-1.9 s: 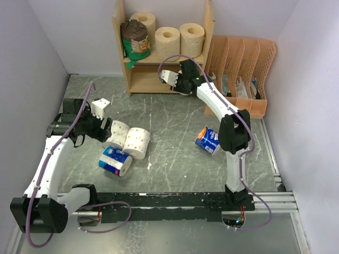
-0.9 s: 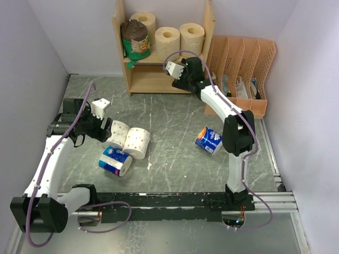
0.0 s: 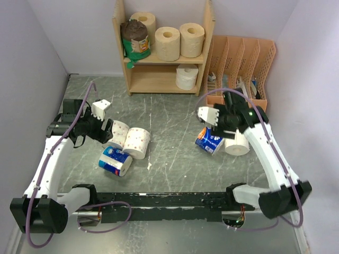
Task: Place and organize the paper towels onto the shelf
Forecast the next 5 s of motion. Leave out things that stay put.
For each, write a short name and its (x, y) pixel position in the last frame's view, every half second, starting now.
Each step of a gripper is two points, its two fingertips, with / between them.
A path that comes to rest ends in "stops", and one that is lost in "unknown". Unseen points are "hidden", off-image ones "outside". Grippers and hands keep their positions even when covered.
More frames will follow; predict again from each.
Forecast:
white paper roll with loose sheet: (236, 141) hidden (237, 139) (237, 138) (232, 134) (220, 118) (196, 109) (176, 111) (168, 103) (165, 82) (165, 79)
robot's right gripper: (225, 133)/(227, 115) (232, 154)/(234, 138) (234, 148)/(236, 134) (237, 148)/(239, 136) (238, 140)/(239, 137) (226, 109)/(230, 106) (204, 110)/(208, 109) (182, 110)/(183, 111) (179, 97)/(181, 99) (173, 83)/(175, 85) (171, 79)/(173, 82)

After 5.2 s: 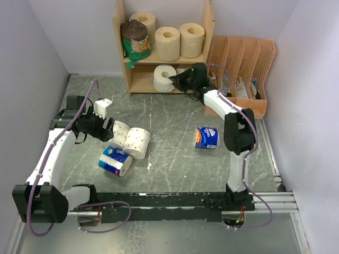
blue and orange wrapped roll: (207, 138) (207, 138) (207, 138) (207, 138) (207, 138) (207, 138) (207, 138) (206, 135) (205, 133) (204, 131) (200, 130)
robot's right gripper: (171, 79)/(172, 82) (170, 77)/(172, 80) (164, 74)/(172, 88) (167, 70)/(180, 73) (214, 97)/(225, 97) (222, 126)/(241, 124) (210, 133)/(223, 139) (209, 132)/(220, 140) (210, 130)/(222, 136) (210, 129)/(215, 131) (206, 126)/(209, 128)

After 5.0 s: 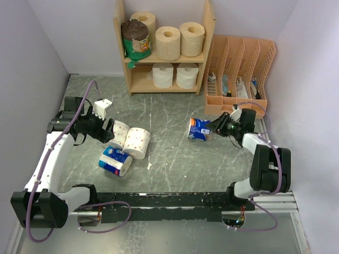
blue and orange wrapped roll: (199, 130) (196, 124) (196, 123) (196, 123) (196, 123) (195, 125) (192, 128) (195, 109) (179, 99) (183, 87) (186, 85)
robot's right gripper: (206, 126)/(209, 128) (207, 99)/(208, 99) (214, 114)/(221, 115) (208, 115)/(215, 116) (200, 114)/(207, 116) (197, 118)/(201, 119) (196, 126)/(197, 127) (197, 104)/(200, 102) (181, 105)/(183, 101) (181, 91)/(181, 86) (186, 92)/(186, 87)

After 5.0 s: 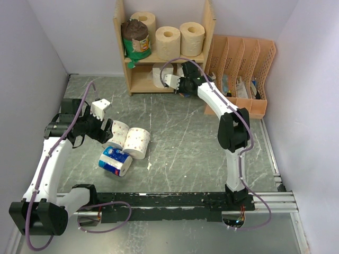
blue and orange wrapped roll: (186, 85) hidden (188, 79) stops
robot's left gripper: (100, 126)/(113, 135) (100, 126)/(113, 135) (100, 126)/(113, 135) (100, 126)/(113, 135) (100, 127)/(113, 136) (101, 127)/(113, 137) (107, 128)/(117, 138) (105, 124)/(115, 134) (113, 107)/(117, 119) (124, 118)/(125, 128) (122, 122)/(123, 131)
robot's right gripper: (187, 91)/(188, 86) (188, 87)/(190, 78) (189, 81)/(192, 71) (190, 83)/(194, 74) (191, 89)/(196, 80) (189, 85)/(193, 77) (189, 89)/(198, 77) (173, 101)/(186, 85) (199, 145)/(210, 131) (208, 137)/(222, 128) (207, 137)/(221, 128)

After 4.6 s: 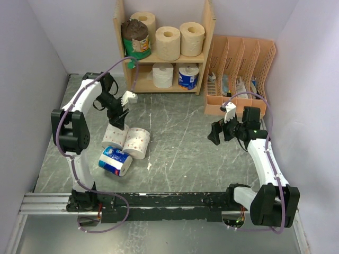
flower-patterned paper roll: (115, 135) (115, 135) (115, 135) (120, 124) (126, 105) (135, 86) (141, 82) (142, 79) (140, 76) stops
robot's left gripper: (124, 119)/(125, 129) (121, 124)/(122, 131) (123, 127)/(123, 128) (124, 107)/(124, 107) (134, 99)/(134, 99) (143, 83)/(143, 83) (152, 84)/(152, 84) (149, 71)/(150, 72) (149, 71)/(150, 72) (148, 65)/(158, 77) (157, 72)/(166, 90)
robot's right gripper: (208, 137)/(222, 128) (207, 137)/(221, 128) (207, 137)/(221, 128) (209, 138)/(223, 129) (211, 137)/(226, 129) stops

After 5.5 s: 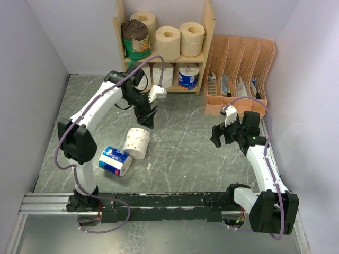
flower-patterned paper roll: (140, 76) (140, 76) (140, 76) (140, 76) (140, 76) (140, 76) (140, 76) (140, 75) (141, 71) stops
flower-patterned paper roll: (137, 143) (137, 143) (137, 143) (137, 144) (138, 128) (138, 113) (137, 96) (139, 84) (140, 80) stops
robot's left gripper: (152, 115)/(154, 127) (144, 121)/(145, 131) (140, 127)/(141, 136) (141, 133)/(141, 134) (144, 126)/(144, 126) (143, 101)/(144, 101) (142, 88)/(142, 88) (147, 84)/(147, 85) (149, 77)/(149, 78) (147, 74)/(147, 75) (143, 68)/(151, 79)

